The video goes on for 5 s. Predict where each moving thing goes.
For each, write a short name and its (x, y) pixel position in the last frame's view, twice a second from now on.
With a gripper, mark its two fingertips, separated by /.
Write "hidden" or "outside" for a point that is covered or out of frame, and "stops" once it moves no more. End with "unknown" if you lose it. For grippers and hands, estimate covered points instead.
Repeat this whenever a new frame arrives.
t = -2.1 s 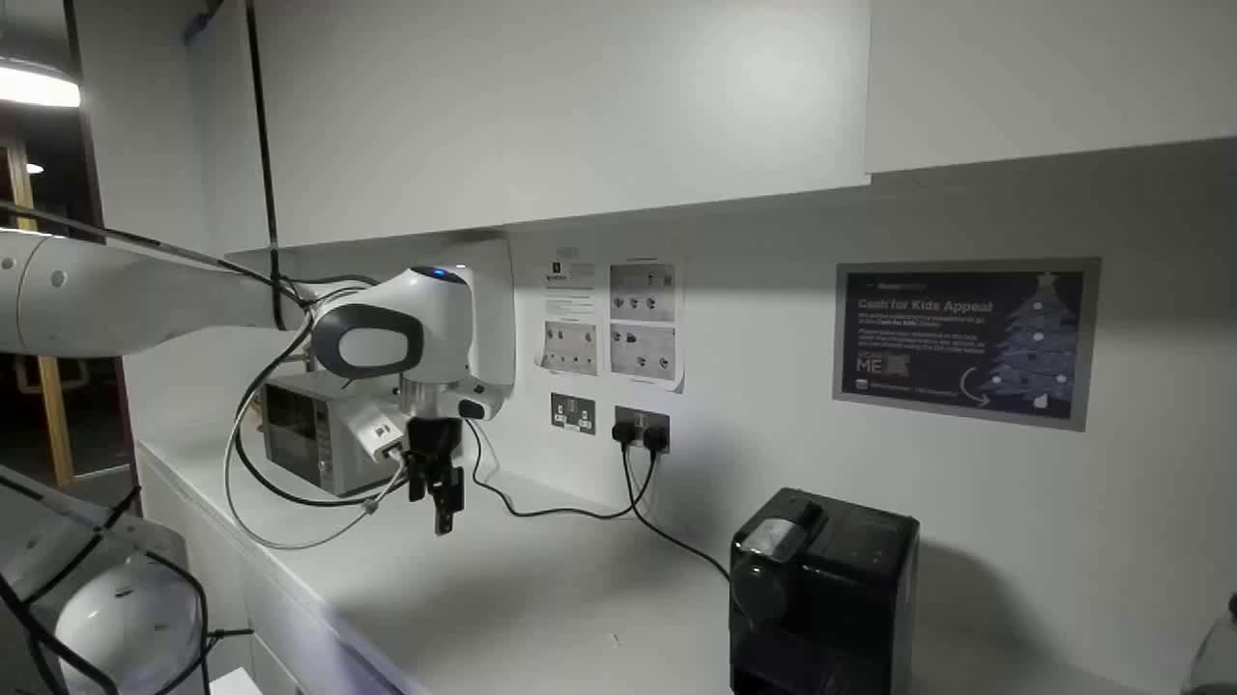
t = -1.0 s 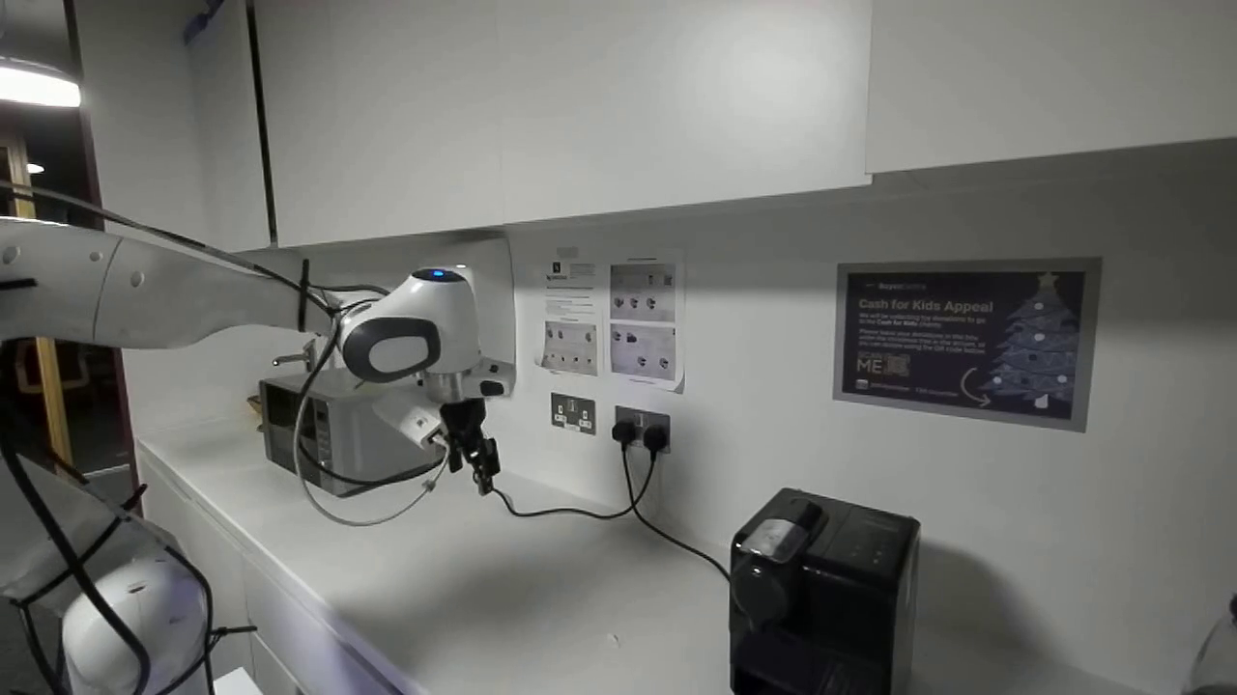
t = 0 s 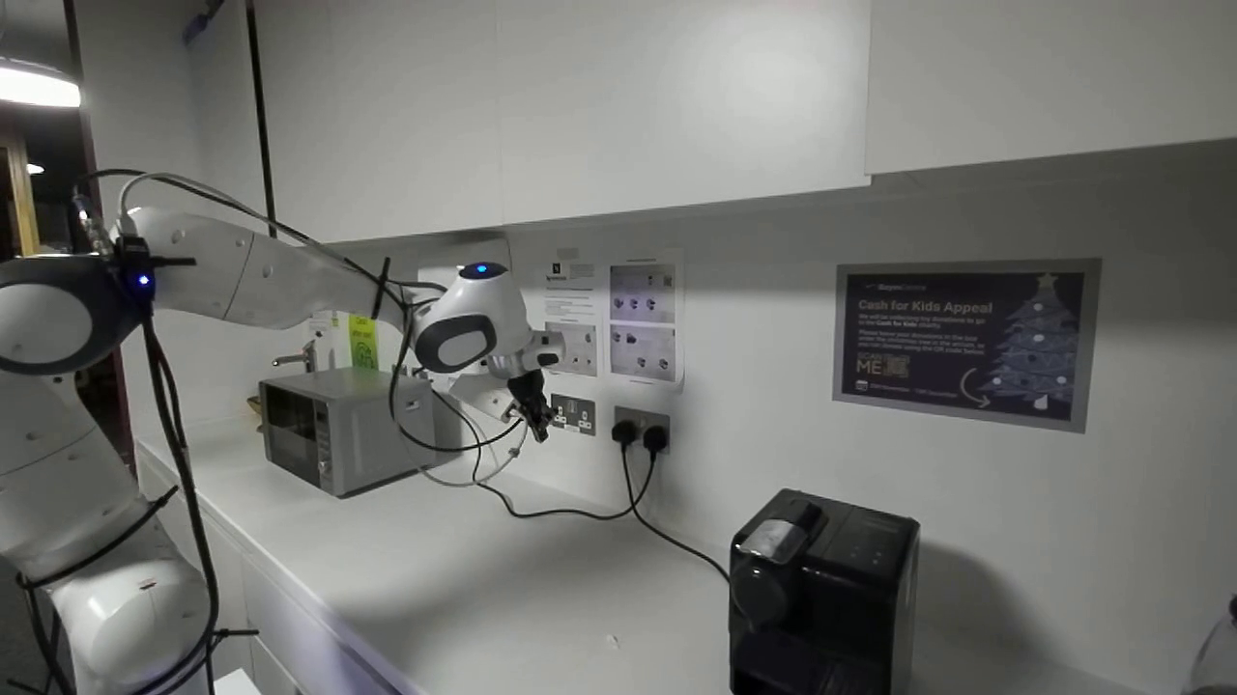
gripper: (544, 440)/(544, 439) (551, 441)/(550, 441) (551, 441)/(550, 440) (557, 436)/(557, 436) (577, 435)/(577, 435) (595, 429)/(595, 429) (614, 422)/(613, 422) (623, 422)/(622, 422) (628, 422)/(628, 422) stops

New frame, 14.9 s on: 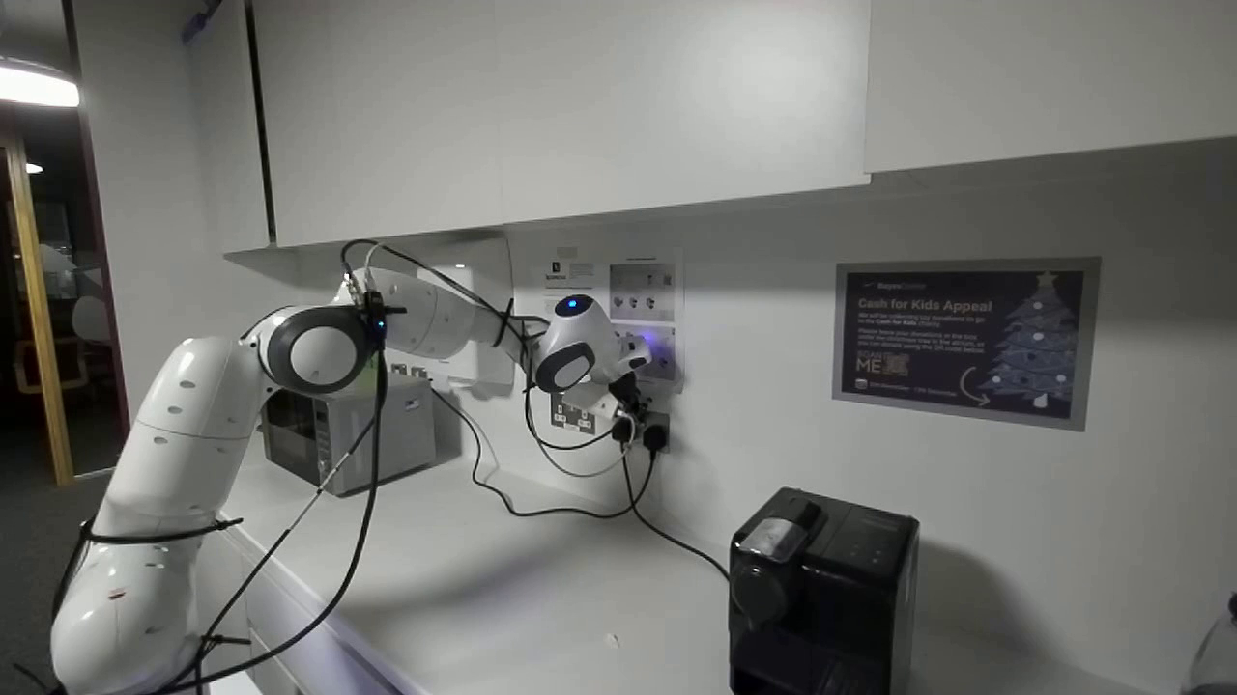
gripper: (642, 420)/(641, 420) (641, 420)/(641, 420) (628, 420)/(628, 420) (611, 431)/(611, 431) (588, 452)/(588, 452) (565, 458)/(565, 458) (549, 466)/(549, 465) (534, 464)/(534, 464) (527, 458)/(526, 458) stops

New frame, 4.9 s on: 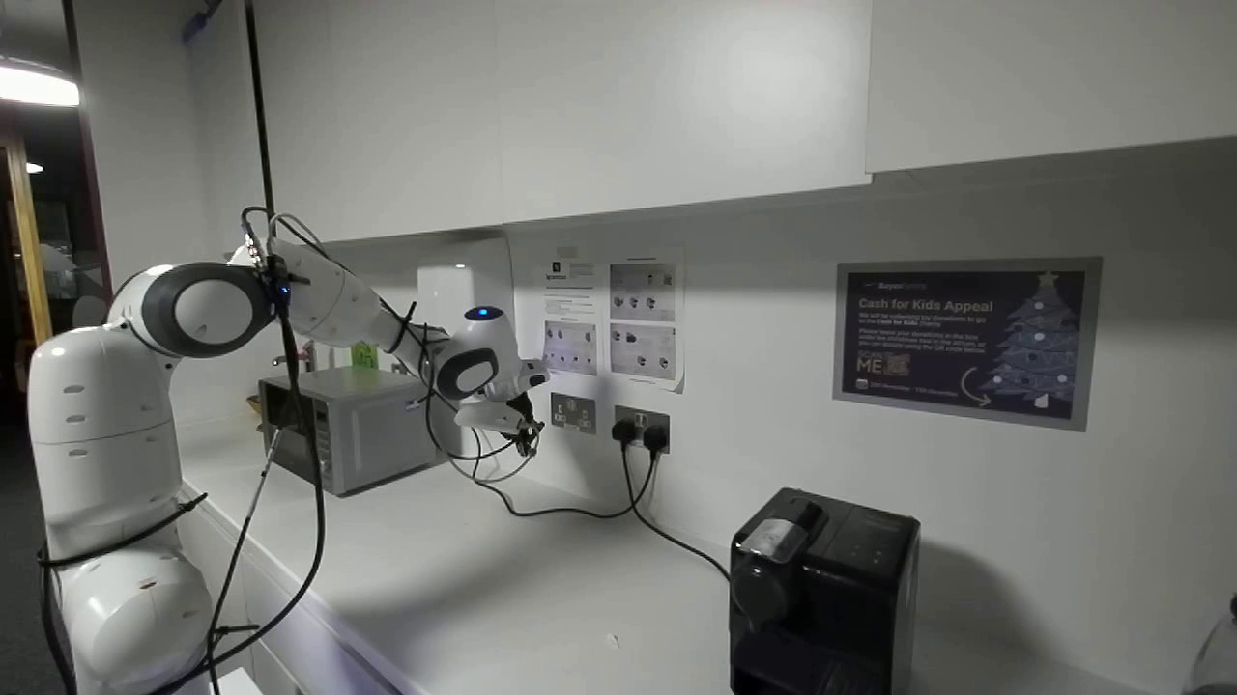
gripper: (527, 454)/(527, 454) (528, 453)/(528, 453) (534, 448)/(533, 448) (539, 435)/(539, 435) (549, 423)/(548, 423) (557, 416)/(556, 416) (555, 411)/(555, 411) (557, 408)/(557, 408) stops

